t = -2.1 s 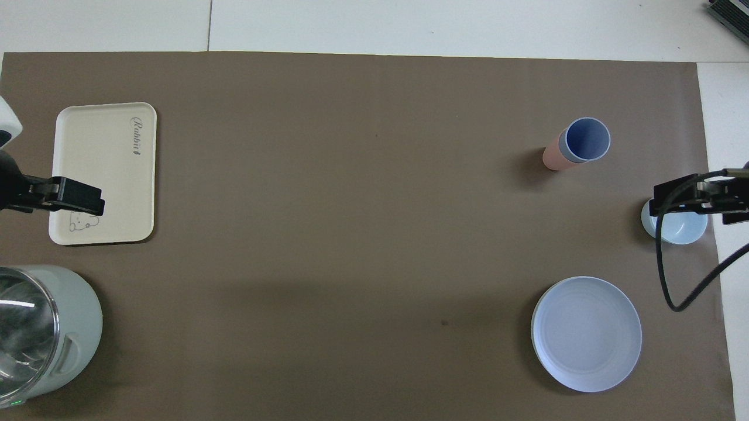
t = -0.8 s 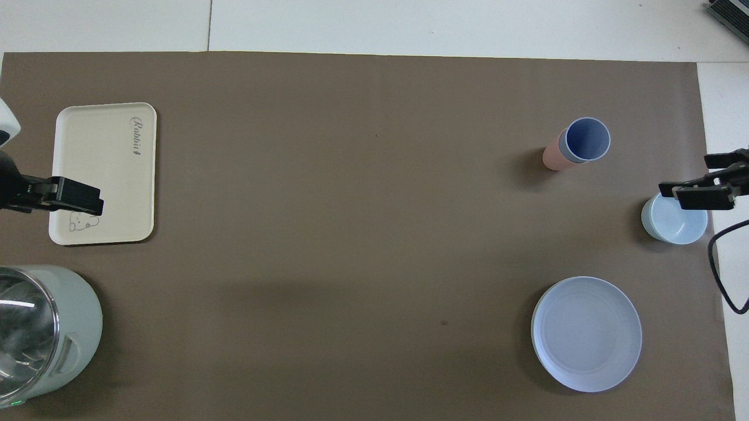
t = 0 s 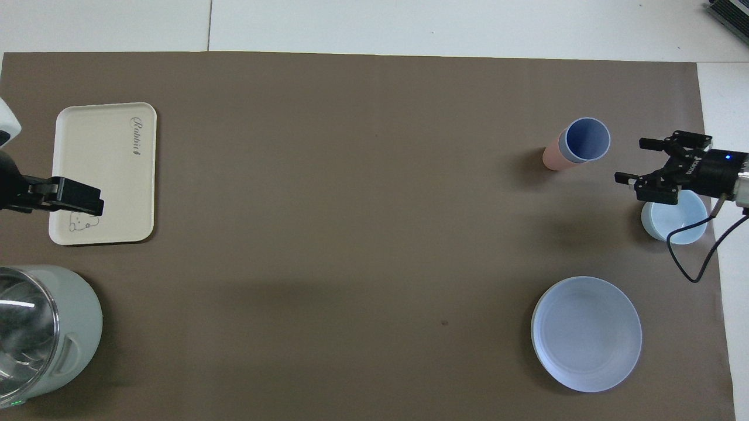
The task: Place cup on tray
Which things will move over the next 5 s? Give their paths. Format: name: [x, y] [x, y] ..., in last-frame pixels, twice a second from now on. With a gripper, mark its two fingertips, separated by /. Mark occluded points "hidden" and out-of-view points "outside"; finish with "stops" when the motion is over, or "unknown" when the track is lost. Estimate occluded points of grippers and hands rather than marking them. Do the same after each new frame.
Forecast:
blue cup: [578, 144] [578, 144] [578, 144] [576, 140] [573, 140] [573, 135] [574, 121] [526, 131] [449, 158] [430, 169] [430, 170]
pink cup: [570, 149] [570, 149] [570, 148] [567, 145] [565, 145] [566, 140] [571, 128] [530, 138] [462, 164] [444, 173] [444, 174]
robot's left gripper: [95, 207]/[29, 205] [95, 207]/[29, 206] [94, 208]/[28, 206] [94, 208]/[28, 206] [94, 208]/[28, 206] [105, 210]/[39, 207] [113, 212]/[49, 209] [191, 177]/[140, 194] [299, 140]/[267, 172] [371, 158]/[341, 186] [404, 164]/[375, 192]
robot's right gripper: [640, 143]/[616, 175] [618, 143]/[597, 175] [596, 135]/[575, 165] [585, 128]/[562, 157] [576, 126]/[553, 155] [568, 124]/[546, 149] [577, 107]/[554, 138] [540, 110]/[513, 147] [463, 139]/[435, 181] [448, 154]/[423, 198] [449, 153]/[423, 197]

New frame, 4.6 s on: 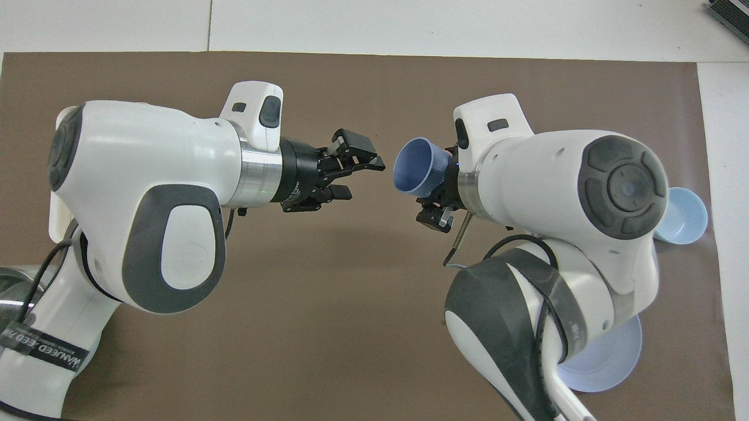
blue cup: [429, 170] [431, 170] [429, 168] [425, 163] [378, 123] [211, 75] [133, 95] [61, 140] [67, 152] [77, 156] [80, 157]
pink cup: [444, 174] [444, 174] [442, 174] [441, 173] [451, 169] [488, 151] [530, 123] [566, 127] [570, 142] [571, 149] [570, 150]
robot's left gripper: [377, 162]/[347, 190] [407, 167]/[380, 194] [402, 176]/[397, 180] [400, 171]/[398, 173] [313, 106]/[311, 109] [160, 78]/[158, 81] [57, 107]/[55, 108] [15, 142]/[13, 143] [38, 149]/[36, 149] [49, 152]/[46, 152] [58, 146]/[36, 150]
robot's right gripper: [449, 153]/[424, 197] [449, 153]/[423, 197] [447, 154]/[421, 197] [448, 151]/[421, 194] [448, 150]/[422, 193] [494, 121]/[459, 157] [560, 92]/[530, 122] [563, 106]/[539, 136] [569, 123]/[549, 154] [573, 129]/[554, 159] [574, 129]/[553, 163]

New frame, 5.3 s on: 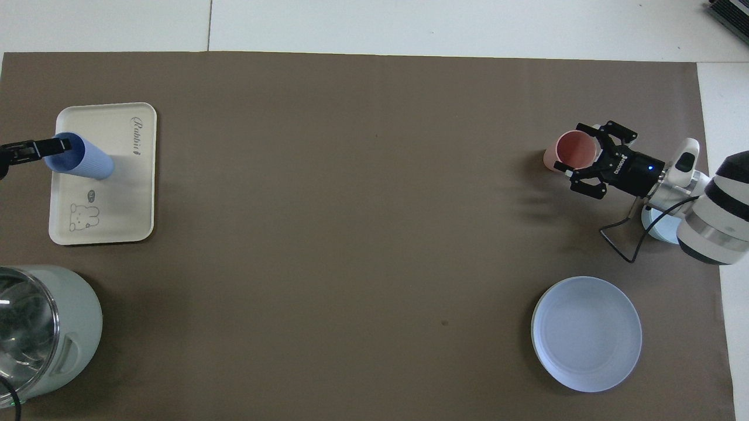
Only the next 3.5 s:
robot's left gripper: [64, 143]/[31, 150] [47, 136]/[14, 147] [53, 152]/[7, 158] [74, 158]/[20, 158] [54, 180]/outside [56, 194]/outside [67, 192]/[0, 189] [69, 191]/[3, 188]
robot's right gripper: [576, 126]/[555, 161] [611, 117]/[590, 160] [652, 128]/[624, 168] [613, 146]/[568, 173] [638, 175]/[579, 186] [736, 204]/[666, 206] [745, 212]/[675, 213] [739, 218]/[671, 219]

